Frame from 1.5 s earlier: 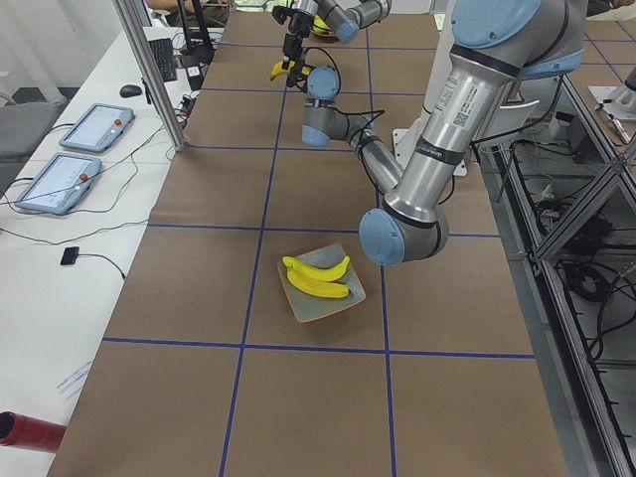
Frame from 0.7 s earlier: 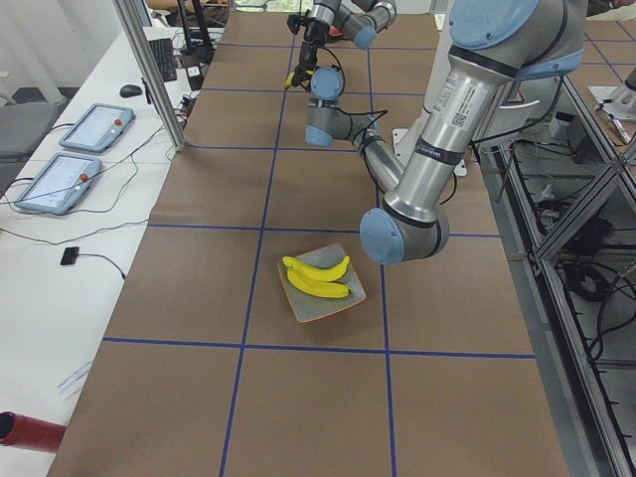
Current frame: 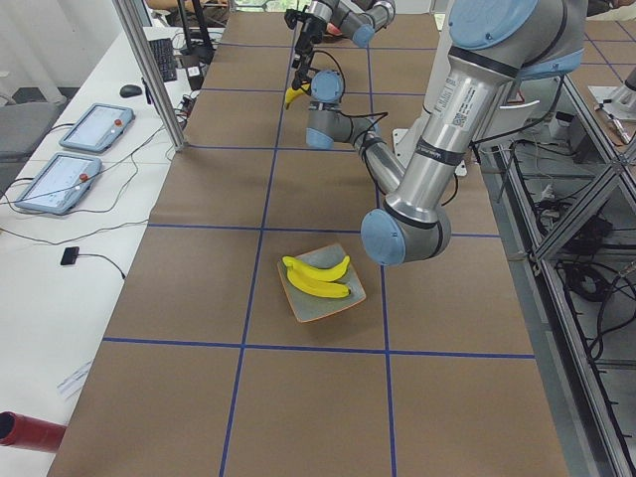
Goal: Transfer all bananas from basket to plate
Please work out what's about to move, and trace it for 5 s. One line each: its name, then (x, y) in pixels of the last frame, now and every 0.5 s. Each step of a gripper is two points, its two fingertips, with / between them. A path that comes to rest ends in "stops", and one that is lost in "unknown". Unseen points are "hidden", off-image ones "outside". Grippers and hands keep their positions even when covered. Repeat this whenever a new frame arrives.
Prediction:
curved yellow banana: (300, 93) (297, 137) (295, 181) (292, 225) (292, 262) (292, 295) (304, 293) (314, 292) stops
robot's left gripper: (323, 100)/(328, 90) (320, 130)/(325, 120) (306, 178)/(311, 167) (307, 238)/(314, 228) (303, 298)/(312, 289) (306, 310)/(314, 301) (313, 304)/(322, 295) (305, 298)/(326, 279) (293, 278)/(314, 260) (287, 272)/(309, 254) (285, 269)/(307, 251)
robot's right gripper: (294, 69)/(299, 77) (279, 61)/(287, 67) (275, 59)/(282, 58) (282, 45)/(286, 39) (294, 29)/(295, 21) (300, 21)/(299, 13) (300, 20)/(300, 13) (300, 19)/(300, 12) (303, 15)/(302, 8) (318, 10)/(315, 3) (331, 15)/(327, 8)

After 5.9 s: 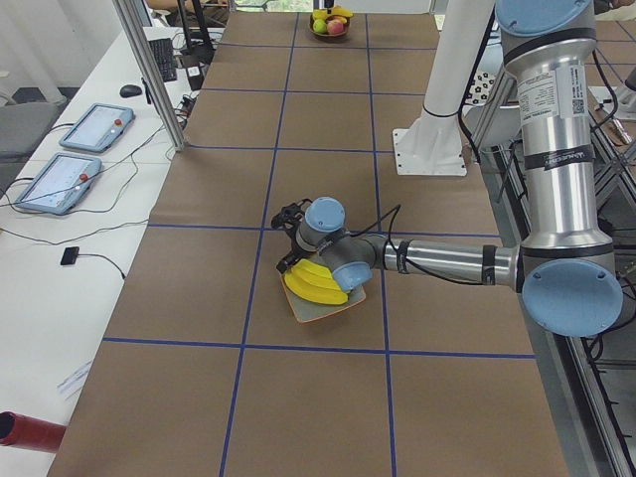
curved yellow banana: (333, 12) (333, 12) (333, 12) (333, 12) (331, 9) hidden hidden hidden hidden hidden (272, 82)
robot's left gripper: (285, 269)/(306, 251) (284, 269)/(306, 251) (284, 268)/(306, 250) (283, 268)/(305, 250) (283, 268)/(305, 250) (284, 268)/(306, 250) (282, 265)/(304, 247) (270, 239)/(289, 219) (265, 209)/(282, 188) (275, 169)/(289, 147) (295, 125)/(308, 102)
robot's right gripper: (332, 17)/(329, 11) (332, 17)/(329, 11) (332, 19)/(329, 13) (332, 19)/(330, 15) (328, 15)/(326, 11) (323, 2)/outside outside outside (284, 12)/(285, 11) (268, 51)/(272, 50) (270, 82)/(275, 83)

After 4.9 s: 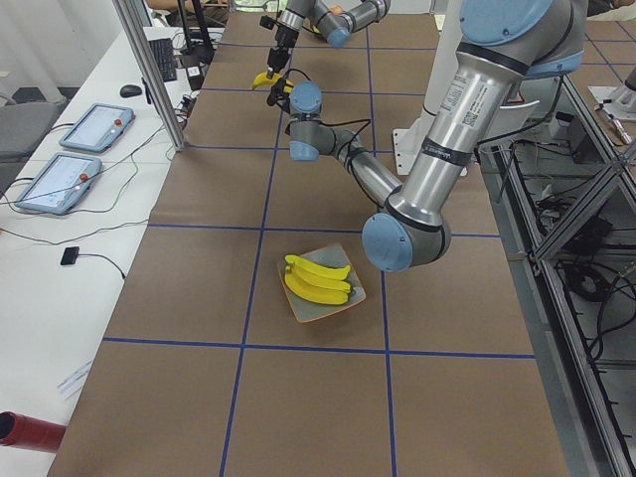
curved yellow banana: (271, 81) (277, 87) (282, 93) (285, 94) (287, 92) (288, 105) (287, 127) (281, 180) (285, 232) (297, 281) (299, 295)
robot's left gripper: (291, 130)/(304, 108) (305, 114)/(318, 93) (306, 114)/(319, 92) (306, 113)/(319, 91) (313, 107)/(319, 96) (314, 110)/(319, 101) (311, 141)/(316, 131) (300, 197)/(306, 187) (304, 252)/(312, 243) (315, 306)/(323, 297) (316, 321)/(325, 312)
robot's right gripper: (269, 78)/(274, 79) (276, 92)/(281, 93) (282, 94)/(286, 95) (287, 90)/(291, 92) (288, 88)/(292, 90) (286, 81)/(292, 85) (279, 72)/(286, 75) (277, 67)/(284, 64) (283, 54)/(287, 47) (293, 35)/(293, 27) (296, 26)/(296, 18)

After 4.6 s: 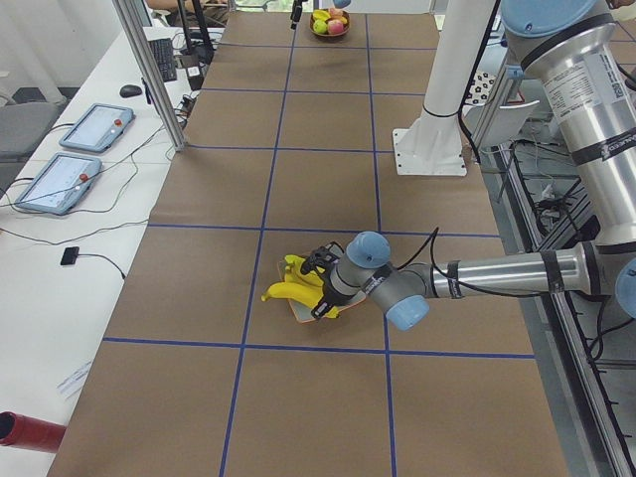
robot's left gripper: (316, 316)/(324, 307) (315, 319)/(324, 310) (310, 315)/(324, 303) (301, 308)/(322, 290) (283, 293)/(304, 272) (265, 288)/(287, 264) (273, 322)/(292, 292) (288, 343)/(303, 309) (292, 343)/(299, 308) (292, 343)/(297, 307) (291, 338)/(297, 303)
robot's right gripper: (294, 31)/(294, 23) (297, 26)/(296, 18) (297, 26)/(296, 18) (297, 26)/(296, 17) (298, 22)/(297, 14) (305, 19)/(305, 12) (318, 15)/(317, 7) (324, 9)/(324, 1) (327, 10)/(327, 2) stops

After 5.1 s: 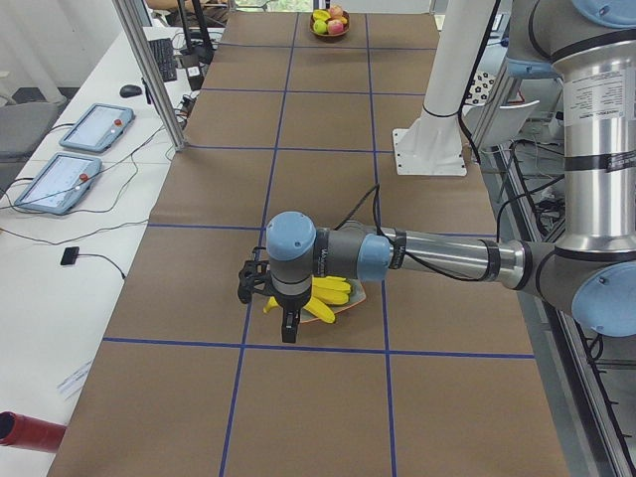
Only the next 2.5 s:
robot's left gripper: (291, 337)/(297, 302) (294, 337)/(299, 301) (306, 345)/(310, 309) (312, 348)/(314, 312) stops

